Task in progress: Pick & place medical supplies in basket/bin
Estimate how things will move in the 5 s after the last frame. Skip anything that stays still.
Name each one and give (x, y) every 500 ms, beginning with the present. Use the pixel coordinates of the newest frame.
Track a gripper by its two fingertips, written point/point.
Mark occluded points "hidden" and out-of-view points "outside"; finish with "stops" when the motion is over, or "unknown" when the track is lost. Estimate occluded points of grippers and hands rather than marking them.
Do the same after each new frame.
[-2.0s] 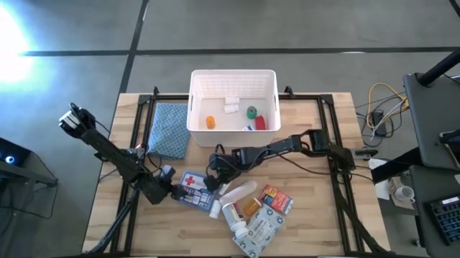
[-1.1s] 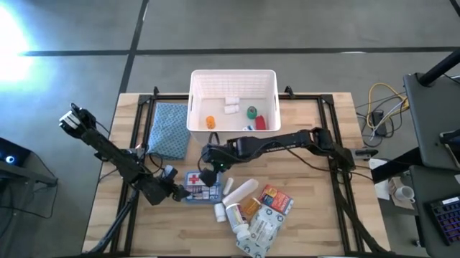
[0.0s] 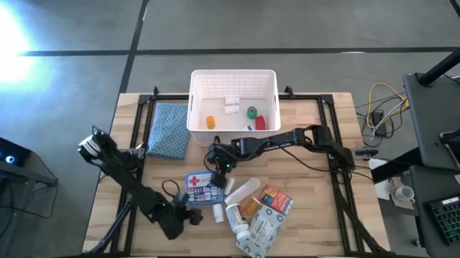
blue first aid kit: (204, 188) (204, 188) (202, 185) (200, 183) (199, 181) (199, 181) (199, 181) (200, 181) (199, 180) stops
robot's left gripper: (194, 216)/(204, 217) (189, 201)/(200, 202) (175, 189)/(186, 189) (177, 186)/(186, 187) (172, 187)/(182, 189) (182, 185)/(192, 183) (187, 187)/(195, 185) (188, 187)/(195, 186) (187, 186)/(194, 185) (185, 182)/(193, 182) (185, 179)/(192, 179)
robot's right gripper: (211, 182)/(215, 171) (217, 193)/(219, 182) (216, 201)/(216, 191) (211, 194)/(217, 187) (212, 193)/(219, 185) (208, 184)/(217, 179) (208, 186)/(218, 183) (206, 185)/(214, 179) stops

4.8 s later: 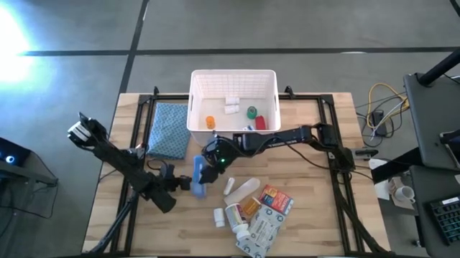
blue first aid kit: (199, 176) (200, 176) (203, 177) (204, 178) (205, 178) (207, 178) (209, 177) (213, 176) (217, 173) (216, 167) (208, 145)
small white tube: (229, 186) (229, 186) (229, 186) (229, 186) (229, 186) (229, 186) (230, 185) (233, 182) (237, 178) stops
robot's left gripper: (185, 179)/(192, 179) (186, 180)/(193, 180) (192, 180)/(199, 183) (196, 180)/(202, 187) (196, 177)/(202, 184) (197, 173)/(203, 180) (197, 166)/(203, 173) (195, 165)/(202, 171) (197, 168)/(203, 174) (194, 183)/(199, 188) (192, 190)/(196, 195)
robot's right gripper: (200, 184)/(206, 178) (200, 179)/(208, 174) (208, 165)/(219, 158) (206, 170)/(217, 164) (203, 175)/(213, 169) (203, 176)/(212, 168) (203, 177)/(212, 169) (207, 180)/(216, 172) (211, 179)/(220, 172) (218, 177)/(223, 172) (201, 152)/(206, 147)

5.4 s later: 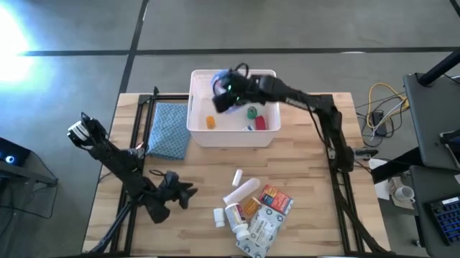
blue first aid kit: (230, 92) (235, 114) (239, 119) stops
small white tube: (237, 178) (237, 178) (237, 178) (237, 178) (237, 178) (238, 155) (240, 126) (241, 97) (250, 101) (254, 103) (254, 103)
robot's left gripper: (194, 185)/(198, 189) (195, 181)/(201, 185) (196, 181)/(201, 185) (195, 182)/(201, 186) (194, 190)/(200, 195) (194, 190)/(200, 194) (191, 184)/(197, 189) (185, 175)/(191, 181) (179, 170)/(184, 175) (176, 171)/(180, 175) (176, 171)/(180, 174)
robot's right gripper: (223, 101)/(230, 98) (229, 118)/(238, 106) (250, 157)/(242, 142) (234, 184)/(225, 175) (240, 184)/(233, 175) (237, 179)/(235, 173) (198, 140)/(199, 138) (227, 80)/(237, 71) (223, 115)/(232, 100) (250, 168)/(254, 152) (246, 193)/(241, 179)

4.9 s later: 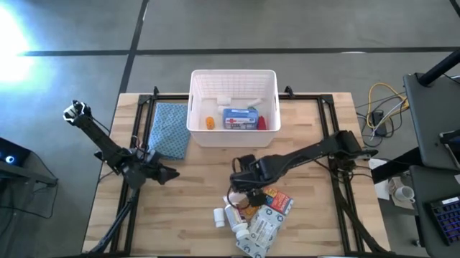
long beige bandage roll: (241, 192) (241, 192) (242, 192) (234, 139) (226, 85) (240, 96) (238, 100) stops
large white labelled bottle: (237, 221) (237, 221) (236, 219) (231, 217) stops
white gauze roll: (224, 101) (224, 101) (224, 101) (224, 101) (224, 101) (219, 102) (212, 102) stops
green bandage roll: (252, 113) (252, 113) (252, 113) (252, 113) (252, 113) hidden (243, 109) stops
robot's left gripper: (176, 171)/(180, 174) (176, 167)/(180, 170) (174, 161)/(178, 164) (174, 159)/(178, 162) (174, 159)/(178, 162) (174, 159)/(179, 160) (179, 170)/(184, 171) (189, 177)/(192, 181) (200, 201)/(206, 203) (208, 212)/(219, 214) (208, 214)/(220, 216)
robot's right gripper: (248, 191)/(244, 176) (243, 196)/(240, 183) (246, 198)/(244, 184) (230, 174)/(233, 166) (229, 97)/(235, 90) (241, 102)/(251, 94) (236, 146)/(244, 134) (261, 187)/(270, 175) (289, 190)/(296, 178) (296, 184)/(303, 171) (297, 175)/(305, 164)

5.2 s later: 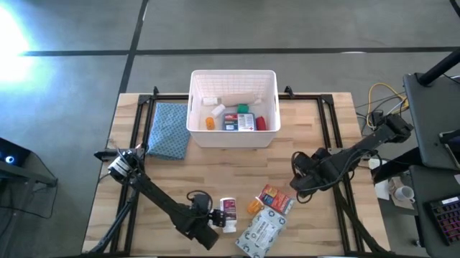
small white pill bottle: (214, 219) (215, 219) (214, 219) (215, 219) (215, 219) hidden hidden hidden (217, 123) (212, 98) (213, 118)
large white labelled bottle: (228, 215) (229, 215) (228, 215) (228, 215) (228, 215) (232, 213) (236, 210) stops
robot's left gripper: (206, 212)/(218, 213) (209, 216)/(220, 217) (205, 213)/(217, 214) (217, 216)/(218, 231) (216, 214)/(211, 228) (217, 215)/(210, 227) (218, 213)/(215, 224) (205, 202)/(208, 210) (201, 112)/(210, 117) (206, 88)/(219, 95) (218, 152)/(226, 166)
robot's right gripper: (298, 174)/(307, 164) (298, 174)/(307, 164) (298, 173)/(306, 163) (298, 172)/(306, 162) (298, 173)/(306, 163) (298, 173)/(306, 163) (298, 172)/(306, 163) (297, 171)/(305, 161) (286, 178)/(293, 168) (278, 180)/(286, 171) (278, 193)/(279, 179)

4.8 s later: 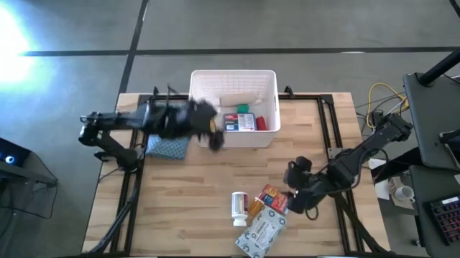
large white labelled bottle: (239, 209) (239, 209) (233, 209) (221, 208) (209, 208) (201, 207) (195, 207) stops
robot's left gripper: (215, 115)/(226, 127) (221, 183)/(229, 193) (220, 190)/(226, 194) (218, 196)/(224, 202) (207, 205)/(215, 210) stops
robot's right gripper: (280, 192)/(283, 178) (269, 198)/(265, 185) (263, 206)/(257, 195) (259, 213)/(250, 204) (252, 214)/(244, 205) (259, 211)/(251, 203) (256, 213)/(249, 203) (256, 213)/(249, 203) (255, 209)/(251, 198) (252, 211)/(249, 200) (246, 203)/(245, 196)

